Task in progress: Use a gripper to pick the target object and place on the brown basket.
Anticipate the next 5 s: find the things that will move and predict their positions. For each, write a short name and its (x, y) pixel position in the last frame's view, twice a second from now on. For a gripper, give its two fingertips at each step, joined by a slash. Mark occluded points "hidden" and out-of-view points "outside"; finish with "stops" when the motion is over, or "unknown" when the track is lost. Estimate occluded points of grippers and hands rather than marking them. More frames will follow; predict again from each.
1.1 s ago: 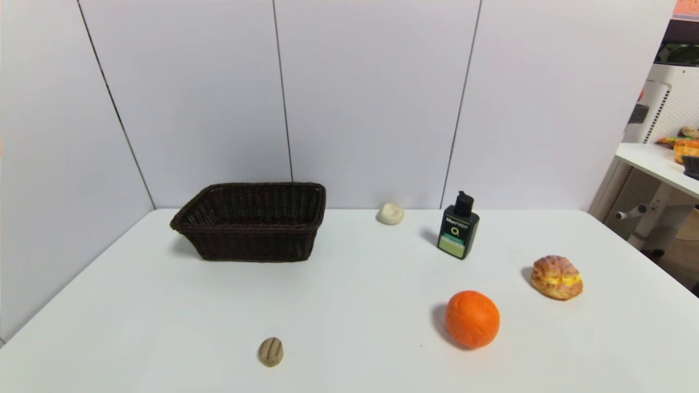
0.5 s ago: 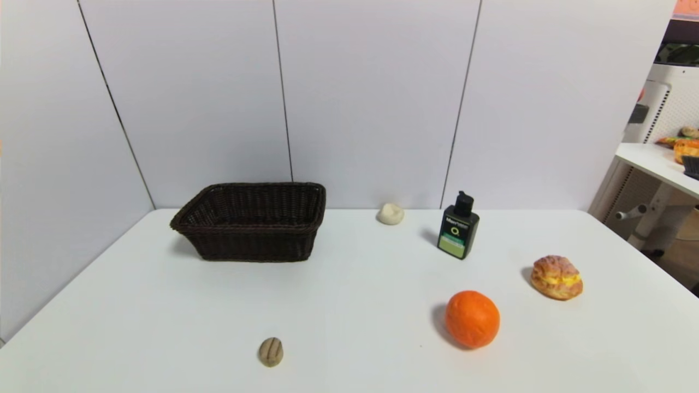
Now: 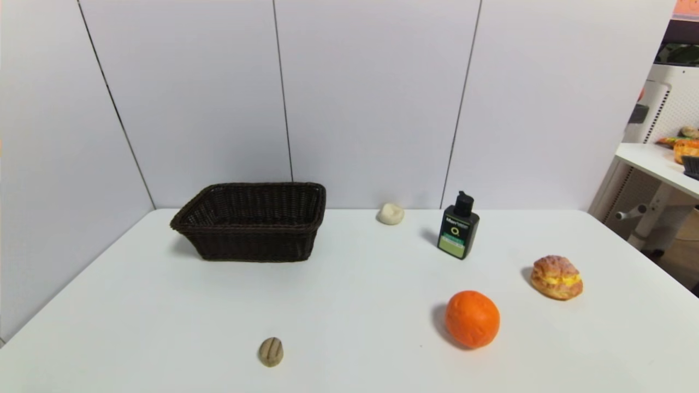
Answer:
small tan ridged cookie: (271, 351) (271, 351) (271, 351) (271, 351) hidden hidden hidden hidden hidden hidden (285, 226)
robot's left gripper: outside (90, 256)/(138, 301) (209, 302)/(236, 359) (242, 297)/(289, 328) (236, 325)/(288, 346) (246, 322)/(297, 343) (259, 331)/(296, 348) (273, 332)/(286, 338) (294, 244)/(308, 247) (274, 161)/(287, 161) (257, 175)/(289, 176)

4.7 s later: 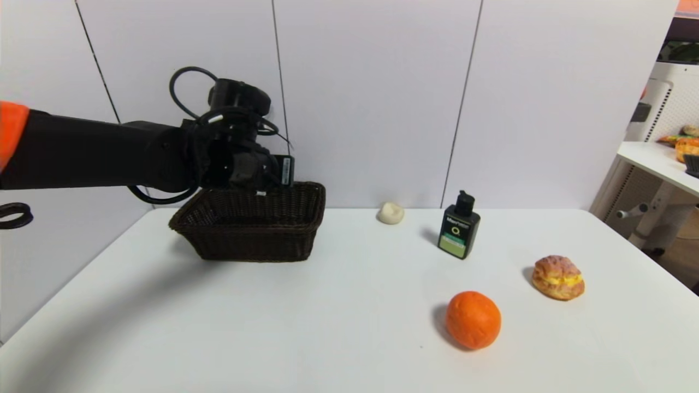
robot's left gripper: (268, 165)/(288, 166) (248, 179)/(284, 181) (155, 204)/(205, 216) (15, 359)/(85, 381) outside outside stops

